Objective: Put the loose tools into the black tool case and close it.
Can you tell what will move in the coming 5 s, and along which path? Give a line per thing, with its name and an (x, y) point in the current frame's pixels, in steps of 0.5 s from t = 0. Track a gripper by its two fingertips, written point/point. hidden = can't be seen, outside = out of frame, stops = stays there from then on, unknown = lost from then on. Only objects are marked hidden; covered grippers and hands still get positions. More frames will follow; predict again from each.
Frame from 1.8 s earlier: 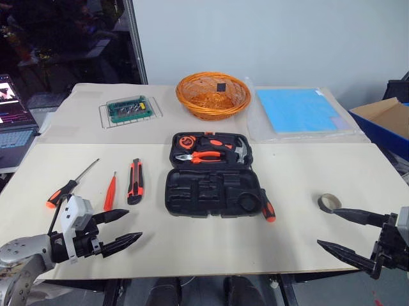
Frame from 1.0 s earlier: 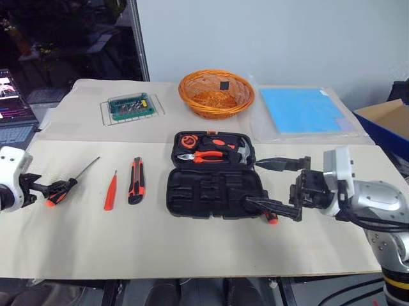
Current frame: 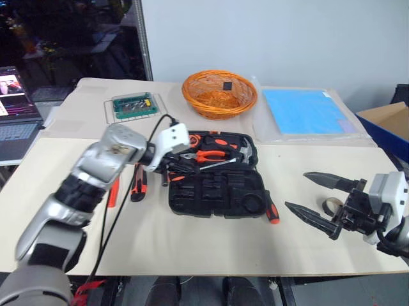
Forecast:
black and orange screwdriver: (199, 169) (206, 174) (207, 173) (206, 173) (205, 173) stops
black and orange screwdriver: (268, 199) (267, 198) (267, 198) (266, 198) (266, 198) (265, 198) (280, 190) (291, 161) (237, 177) (226, 180) (225, 181)
orange voltage tester pen: (114, 189) hidden hidden hidden hidden (113, 191) (111, 191) stops
black tape roll: (334, 207) (332, 206) (333, 206) hidden hidden hidden hidden (327, 202) (331, 205) stops
black tool case: (217, 176) (215, 175) (215, 174) (215, 174) (214, 174) (214, 174) (213, 173) (209, 172) (213, 172) stops
left gripper: (196, 166)/(199, 171) (204, 170)/(207, 175) (208, 159)/(210, 164) (208, 159)/(210, 170) (204, 167)/(209, 186) (200, 175)/(208, 203) (193, 174)/(202, 202) (177, 177)/(189, 204) (151, 183)/(163, 214) (144, 183)/(156, 215) (142, 180)/(155, 212)
right gripper: (304, 174)/(285, 203) (314, 178)/(293, 207) (313, 175)/(291, 203) (308, 181)/(286, 205) (301, 192)/(279, 210) (295, 203)/(272, 215) (297, 198)/(284, 208) (307, 172)/(302, 179) (251, 176)/(249, 182) (240, 178)/(238, 183) (239, 168)/(237, 184)

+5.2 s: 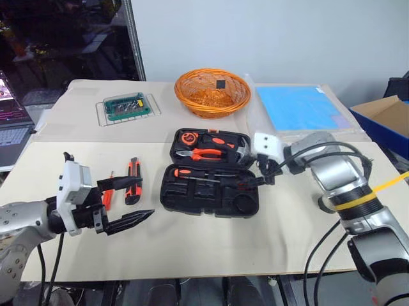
black and orange screwdriver: (201, 173) (203, 174) (201, 175) (202, 175) (202, 175) (202, 175) (210, 175) (207, 175) stops
orange voltage tester pen: (108, 192) (110, 191) (107, 193) (109, 192) (109, 192) (110, 190) (166, 172) (191, 176) (196, 184) stops
orange and black utility knife: (134, 182) (136, 181) (133, 183) (134, 182) (134, 182) (134, 182) (142, 179) (140, 180) (141, 180) (137, 181) (141, 182)
black tool case: (210, 174) (212, 175) (209, 175) (211, 175) (211, 175) (211, 175) (219, 176) (216, 175) stops
left gripper: (142, 179)/(155, 210) (135, 176)/(151, 202) (113, 173)/(137, 189) (95, 184)/(120, 186) (98, 185)/(121, 184) (106, 190)/(115, 189) (161, 170)/(164, 176) (184, 174)/(186, 181) (191, 182)/(193, 188) (194, 160)/(196, 167) (199, 184)/(200, 187)
right gripper: (239, 159)/(238, 184) (239, 171)/(237, 177) (229, 153)/(226, 158) (237, 162)/(232, 182) (243, 164)/(235, 195) (245, 164)/(236, 198) (274, 176)/(263, 209) (287, 184)/(274, 219) (288, 187)/(272, 224) (286, 187)/(271, 223) (284, 184)/(268, 219)

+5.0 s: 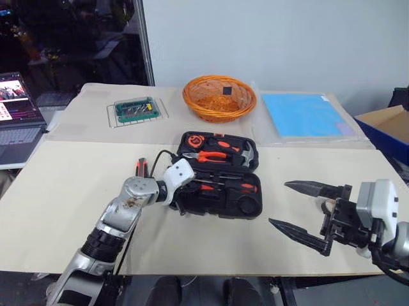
orange and black utility knife: (141, 182) (138, 182) (162, 185) (189, 190) (203, 201) stops
left gripper: (199, 184)/(200, 187) (141, 147)/(158, 152) (153, 176)/(166, 180) (179, 186)/(186, 194) (191, 201)/(194, 211) (191, 200)/(194, 208) (200, 189)/(201, 192) (201, 190)/(202, 193) (212, 183)/(215, 193) (229, 178)/(236, 205) (229, 179)/(236, 205)
right gripper: (284, 184)/(268, 219) (277, 179)/(264, 214) (283, 180)/(269, 215) (291, 183)/(277, 219) (297, 188)/(282, 225) (297, 189)/(280, 226) (291, 183)/(275, 221) (304, 192)/(285, 223) (329, 198)/(306, 220) (343, 192)/(325, 211) (327, 203)/(323, 209)

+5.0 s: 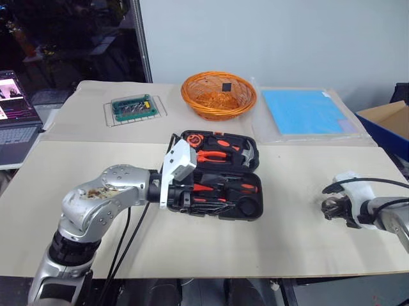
black and orange screwdriver: (206, 175) (202, 175) (205, 174) (205, 174) (204, 173) (201, 173) (201, 171) (199, 166) (200, 174) hidden hidden
black and orange screwdriver: (226, 185) (222, 184) (226, 184) (226, 183) (225, 183) (223, 183) (222, 180) (219, 175) (219, 184) hidden hidden
orange voltage tester pen: (196, 187) (191, 186) (195, 185) (195, 185) (193, 185) (190, 185) (190, 182) (188, 176) (188, 183) hidden hidden
orange and black utility knife: (202, 203) (197, 202) (201, 202) (201, 201) (200, 201) (197, 201) (197, 198) (193, 192) (192, 199) hidden hidden
black tape roll: (332, 207) (261, 184) (250, 201) (249, 204) (246, 205) (243, 204) (243, 201) (239, 197) (236, 207) hidden hidden
black tool case: (215, 177) (211, 176) (214, 175) (214, 175) (212, 175) (210, 173) (210, 168) (208, 162) (207, 186) (207, 185) (207, 172)
left gripper: (229, 179)/(236, 205) (190, 198)/(196, 220) (180, 197)/(190, 219) (176, 177)/(187, 195) (174, 145)/(182, 152) (178, 137)/(180, 142) (177, 138)/(178, 145) (163, 135)/(167, 142) (155, 173)/(159, 186) (157, 196)/(157, 217) (179, 184)/(182, 204)
right gripper: (327, 203)/(323, 209) (257, 187)/(253, 193) (248, 201)/(245, 209) (246, 181)/(239, 191) (244, 148)/(237, 154) (247, 142)/(247, 147) (252, 143)/(252, 149) (258, 149)/(255, 156) (258, 195)/(254, 200) (246, 220)/(245, 224) (251, 187)/(244, 192)

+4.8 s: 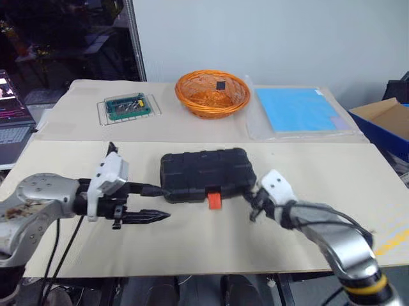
black tool case: (208, 175) (206, 167) (203, 167) (202, 167) (201, 166) (200, 164) (199, 163) (197, 163) (196, 162) stops
left gripper: (170, 193)/(171, 215) (192, 171)/(199, 187) (189, 176)/(194, 192) (189, 176)/(194, 191) (189, 176)/(194, 191) (190, 175)/(193, 189) (187, 173)/(192, 187) (186, 172)/(191, 186) stops
right gripper: (245, 189)/(243, 193) (258, 183)/(246, 190) (225, 181)/(209, 194) (221, 178)/(209, 189) (220, 176)/(209, 185) (221, 177)/(210, 184) (218, 178)/(213, 185) (216, 179)/(213, 182) (212, 178)/(209, 181) (209, 174)/(206, 176) (209, 168)/(206, 170)

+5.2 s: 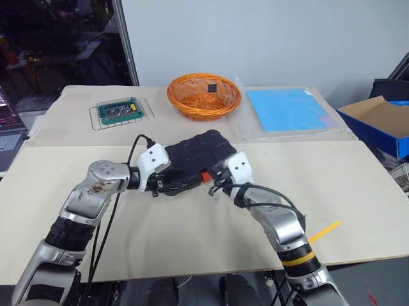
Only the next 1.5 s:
left gripper: (182, 171)/(187, 185) (181, 175)/(186, 187) (181, 177)/(187, 189) (180, 162)/(187, 184)
right gripper: (210, 168)/(206, 170) (204, 170)/(202, 172) (204, 172)/(201, 175) (220, 169)/(216, 178)

